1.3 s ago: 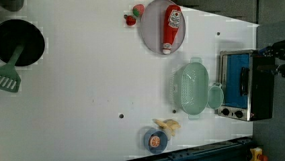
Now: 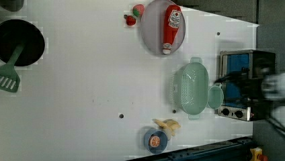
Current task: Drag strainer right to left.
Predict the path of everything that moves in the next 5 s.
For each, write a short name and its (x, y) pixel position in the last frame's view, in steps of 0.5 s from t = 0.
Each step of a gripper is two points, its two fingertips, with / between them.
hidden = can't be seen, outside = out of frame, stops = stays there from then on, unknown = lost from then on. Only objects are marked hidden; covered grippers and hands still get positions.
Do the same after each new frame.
green oval strainer: (190, 89) (190, 89) (189, 88) (186, 87) (176, 87) (165, 89) (152, 90) (141, 89) (132, 84) (116, 86) (112, 88)
black robot gripper: (214, 82)/(223, 101) (190, 80)/(197, 98) (183, 74)/(186, 93) (177, 74)/(178, 93) (166, 75)/(168, 95) (154, 78)/(156, 99) (139, 77)/(142, 99) (127, 74)/(129, 95) (117, 69)/(119, 92) (97, 72)/(100, 97) (92, 74)/(94, 98)

